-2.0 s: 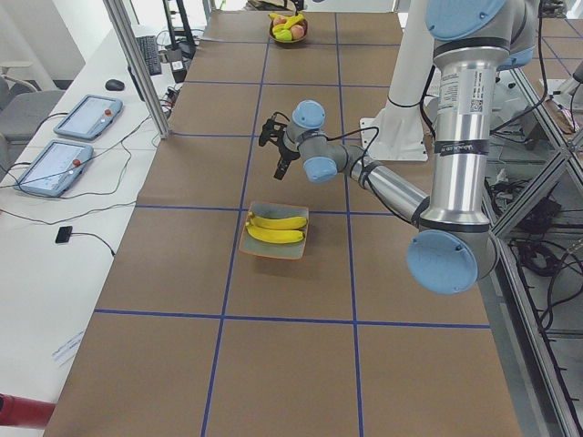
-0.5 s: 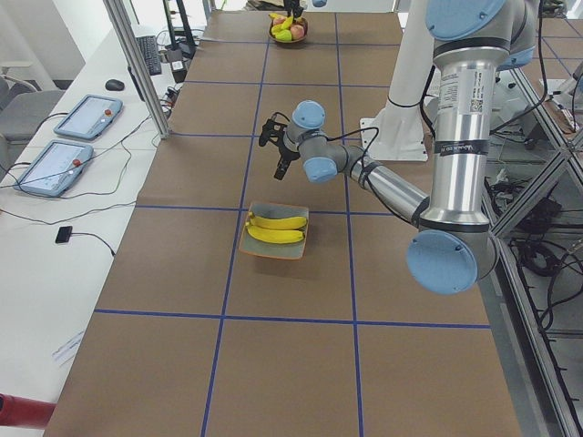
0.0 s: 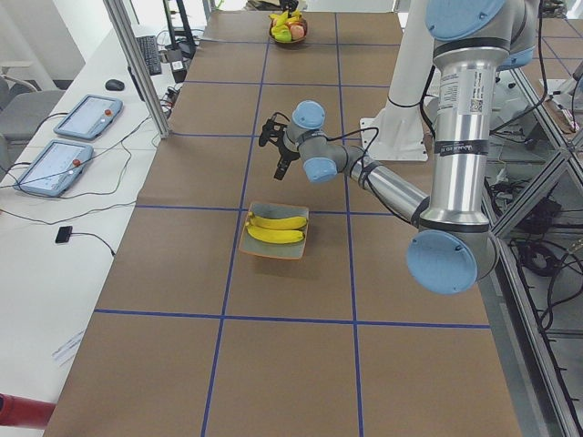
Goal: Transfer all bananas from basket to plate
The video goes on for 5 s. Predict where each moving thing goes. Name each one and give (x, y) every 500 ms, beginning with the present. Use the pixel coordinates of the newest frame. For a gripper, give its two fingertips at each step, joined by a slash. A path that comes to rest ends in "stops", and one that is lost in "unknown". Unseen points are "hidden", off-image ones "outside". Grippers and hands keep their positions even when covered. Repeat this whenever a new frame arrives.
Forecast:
slender yellow banana: (282, 18) (274, 20) (265, 21) (256, 23) (256, 51) (260, 59) (264, 64) (270, 60) (273, 61) (275, 63) (276, 66)
robot's left gripper: (277, 176)/(286, 156) (277, 177)/(286, 156) (277, 177)/(286, 156) (275, 168)/(283, 147) (269, 138)/(276, 116) (273, 100)/(279, 76) (283, 84)/(290, 60) (289, 80)/(296, 56) (291, 77)/(299, 54) (294, 71)/(298, 59) (294, 71)/(298, 60)
robot's right gripper: (290, 16)/(286, 13) (280, 5)/(276, 2) (265, 9)/(263, 5) (255, 29)/(254, 26) (251, 52)/(253, 50) (257, 60)/(260, 61) (264, 62)/(266, 63) (271, 58)/(272, 60) (276, 59)/(277, 62) (278, 58)/(279, 61) (277, 50)/(278, 58)

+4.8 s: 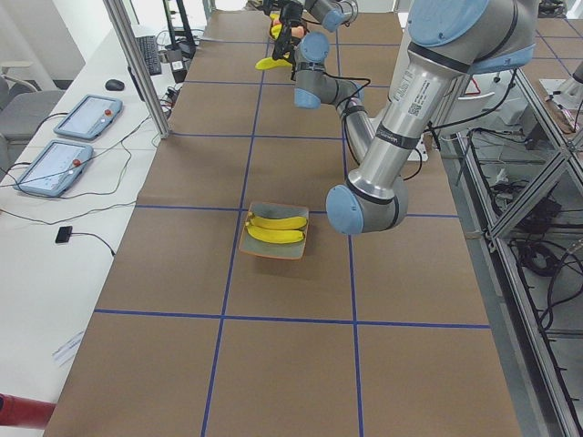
slender yellow banana: (276, 64) (276, 68) (274, 93) (270, 131) (266, 169) (267, 192) (270, 208) (271, 216) stops
robot's left gripper: (294, 70)/(298, 60) (294, 73)/(298, 63) (294, 109)/(296, 99) (286, 147)/(287, 137) (276, 179)/(278, 170) (276, 203)/(278, 196) (284, 210)/(288, 203) (281, 200)/(290, 187) (276, 175)/(285, 161) (275, 171)/(284, 156) (275, 170)/(284, 155)
robot's right gripper: (278, 55)/(279, 60) (273, 45)/(274, 53) (260, 44)/(262, 47) (252, 43)/(254, 39) (256, 33)/(255, 27) (259, 26)/(257, 19) (258, 23)/(257, 17) (258, 21)/(256, 15) (265, 12)/(261, 4) (275, 6)/outside (273, 6)/outside

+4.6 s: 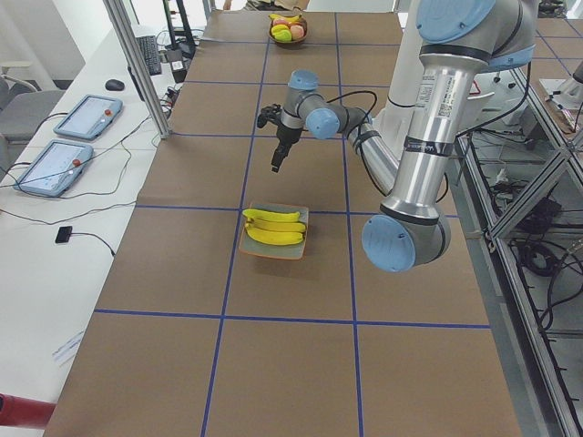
robot's right gripper: (275, 5)/outside (273, 7)/outside (274, 9)/outside (274, 13)/(276, 4) (274, 18)/(275, 8) (273, 21)/(275, 11) stops

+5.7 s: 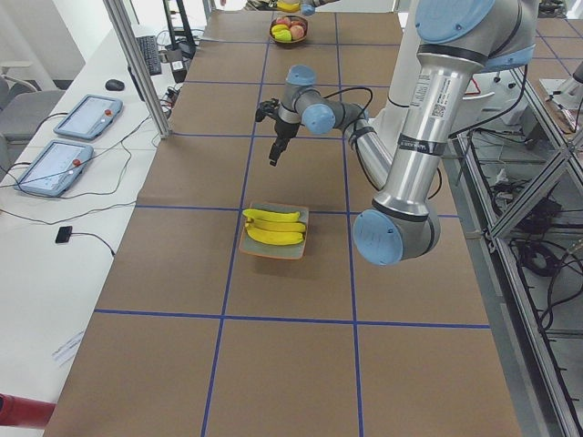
curved yellow banana: (288, 6) (285, 1) (274, 2) (262, 3) (251, 4) (250, 20) (250, 38) (252, 53) (267, 61) (277, 65) (281, 66)
robot's left gripper: (273, 165)/(283, 151) (273, 165)/(283, 151) (273, 165)/(283, 150) (273, 164)/(283, 150) (273, 160)/(282, 145) (271, 144)/(279, 128) (270, 121)/(274, 101) (273, 97)/(273, 74) (282, 89)/(281, 66) (288, 85)/(287, 62) (290, 85)/(290, 61)
robot's right gripper: (273, 7)/(273, 2) outside outside outside outside (217, 4)/(220, 3) (221, 24)/(225, 25) (235, 42)/(239, 43) (247, 51)/(250, 53) (259, 55)/(262, 57) (265, 58)/(267, 60)

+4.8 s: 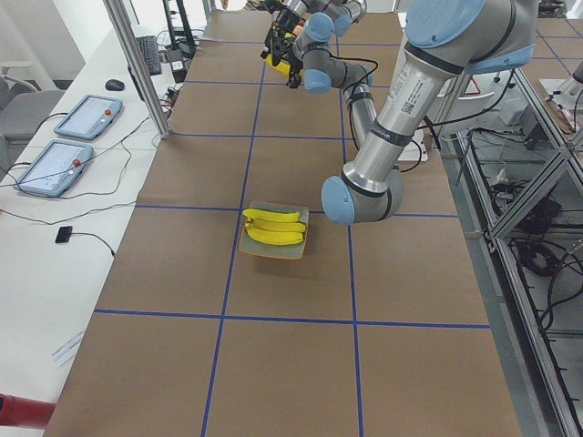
curved yellow banana: (280, 66) (282, 65) (284, 64) (286, 65) (285, 73) (285, 102) (284, 132) (281, 153) (278, 174) (276, 197) (273, 219)
robot's left gripper: (289, 85)/(288, 61) (292, 85)/(292, 62) (294, 81)/(294, 64) (297, 76)/(297, 64) (297, 79)/(297, 68) (294, 103)/(294, 93) (288, 138)/(291, 129) (273, 166)/(281, 160) (255, 187)/(265, 185) (243, 214)/(255, 213) (257, 218)/(269, 215)
robot's right gripper: (263, 57)/(265, 60) (267, 56)/(269, 59) (268, 56)/(270, 59) (268, 56)/(270, 58) (269, 47)/(273, 54) (259, 45)/(263, 47) (250, 39)/(253, 36) (252, 21)/(252, 14) (259, 12)/(256, 4) (263, 8)/outside (263, 7)/outside

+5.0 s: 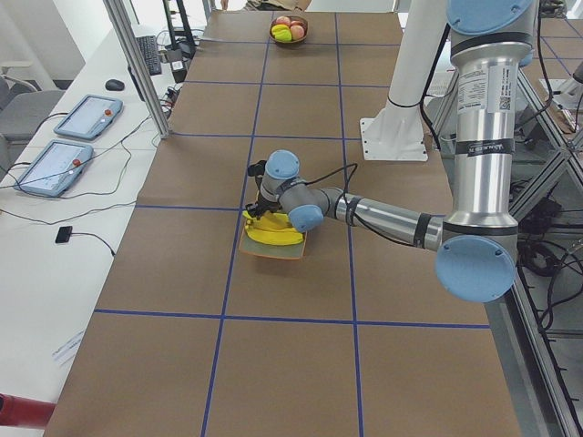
curved yellow banana: (273, 221) (275, 226) (276, 231) stops
robot's left gripper: (258, 218)/(269, 215) (261, 220)/(272, 216) (259, 226)/(275, 220) (239, 225)/(261, 209) (224, 247)/(240, 221) (236, 298)/(251, 268) (260, 330)/(271, 298) (260, 324)/(272, 292) (266, 316)/(277, 284) (270, 315)/(280, 282) (278, 321)/(287, 288)
robot's right gripper: (263, 7)/outside (263, 7)/outside (263, 7)/outside (265, 7)/outside (268, 4)/outside outside outside stops

